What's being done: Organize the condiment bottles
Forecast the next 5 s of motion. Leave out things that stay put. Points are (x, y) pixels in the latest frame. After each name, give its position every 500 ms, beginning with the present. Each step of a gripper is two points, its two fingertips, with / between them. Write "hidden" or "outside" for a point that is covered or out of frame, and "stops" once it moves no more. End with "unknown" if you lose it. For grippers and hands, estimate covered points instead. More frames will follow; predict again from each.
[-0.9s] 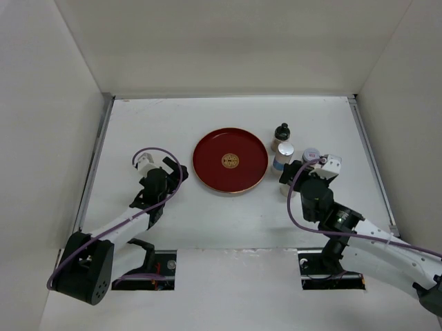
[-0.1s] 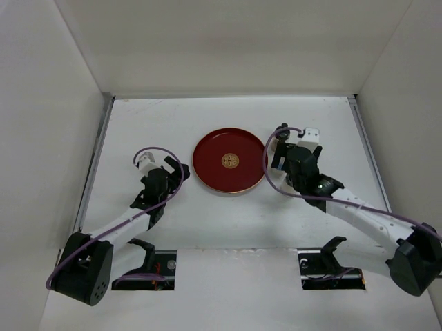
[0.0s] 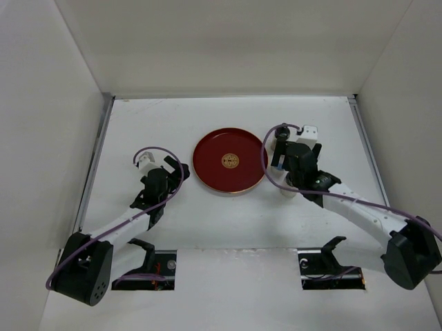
silver-capped bottle with blue label: (282, 158) (282, 158) (252, 137) (210, 141) stops
black-capped white bottle: (290, 183) (290, 183) (290, 183) (290, 183) (290, 183) (290, 183) hidden (236, 145) (233, 145) stops
robot's right gripper: (278, 151)/(302, 155) (277, 147)/(294, 148) (248, 127)/(265, 126) (201, 134)/(217, 130) (221, 133)/(245, 130) (285, 169)/(309, 174) (285, 173)/(302, 176) (249, 142)/(266, 143) (223, 135)/(243, 134) (261, 129)/(285, 133) (306, 150)/(327, 160)

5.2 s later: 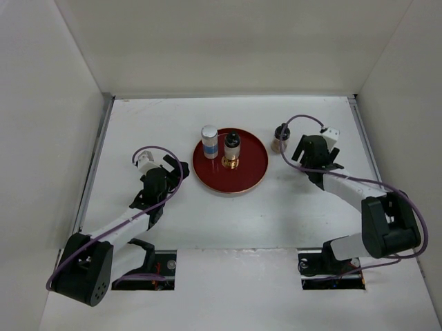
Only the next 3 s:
black-capped tan spice bottle: (280, 138) (280, 138) (280, 138) (280, 138) (280, 138) (280, 137) (261, 148)
robot's right gripper: (301, 153)/(321, 161) (287, 155)/(304, 158) (221, 165)/(238, 161) (230, 149)/(254, 146) (272, 125)/(294, 128) (275, 128)/(290, 131) (256, 130)/(272, 130)

